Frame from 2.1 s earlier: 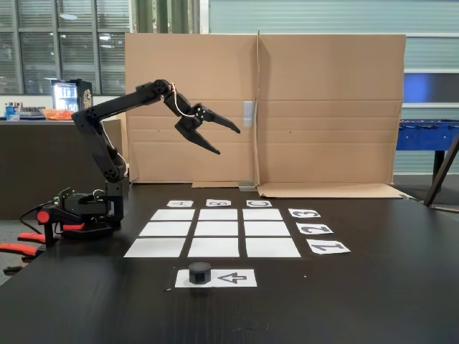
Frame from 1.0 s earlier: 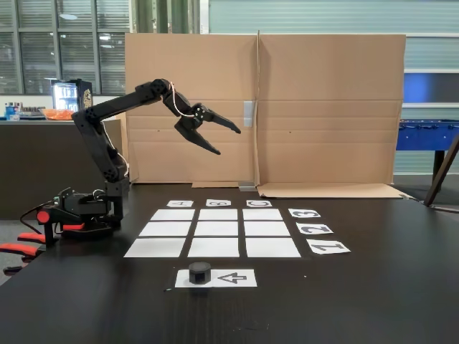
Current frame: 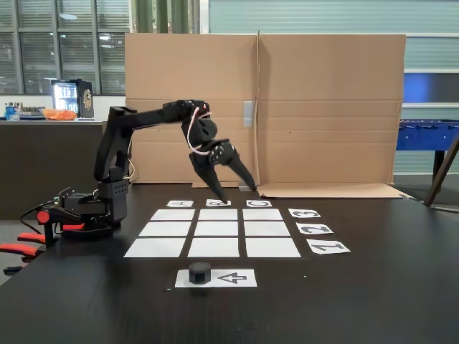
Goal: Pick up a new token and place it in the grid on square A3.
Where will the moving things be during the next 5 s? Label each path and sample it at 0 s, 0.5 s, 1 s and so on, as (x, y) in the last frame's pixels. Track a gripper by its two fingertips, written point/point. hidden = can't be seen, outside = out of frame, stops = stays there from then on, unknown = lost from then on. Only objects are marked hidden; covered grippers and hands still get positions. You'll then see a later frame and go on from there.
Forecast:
black cylindrical token: (200, 273) (200, 273) (200, 273) (200, 273) (200, 273) (200, 273) (200, 273) (200, 273) (199, 272) (205, 256) (226, 228)
black robot gripper: (226, 203)/(255, 190) (209, 236)/(239, 232) (200, 251)/(229, 251) (192, 260)/(221, 263) (187, 265)/(217, 271) (188, 269)/(218, 274) (189, 270)/(215, 274) (188, 270)/(212, 274) (188, 267)/(208, 272) (194, 253)/(214, 257) (215, 226)/(235, 228)

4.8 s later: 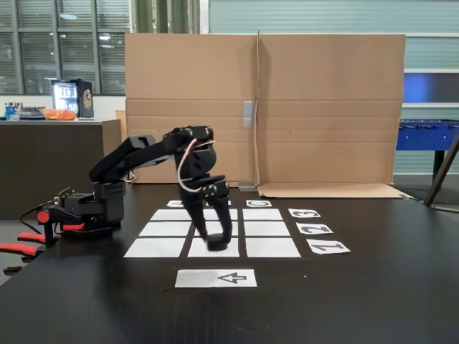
black cylindrical token: (217, 242) (238, 206) (230, 193) (211, 189) (194, 195) (183, 203) (176, 209) (175, 211) (175, 211) (172, 211) (171, 211)
black robot gripper: (207, 240)/(227, 242) (227, 205)/(248, 206) (222, 193)/(239, 191) (204, 190)/(218, 186) (188, 196)/(200, 191) (179, 204)/(188, 198) (172, 210)/(180, 204) (172, 212)/(179, 206) (171, 212)/(178, 206) (169, 215)/(177, 208) (168, 210)/(179, 203)

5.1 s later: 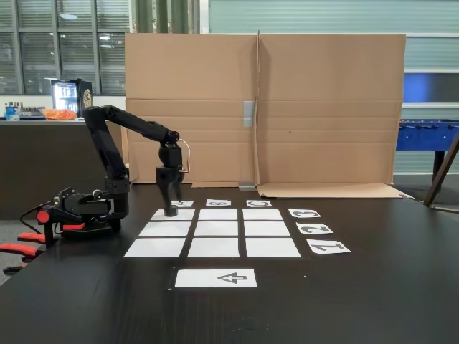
black robot gripper: (169, 209)/(180, 201) (174, 192)/(185, 181) (192, 162)/(201, 148) (201, 143)/(210, 125) (207, 136)/(217, 115) (210, 133)/(221, 112) stops

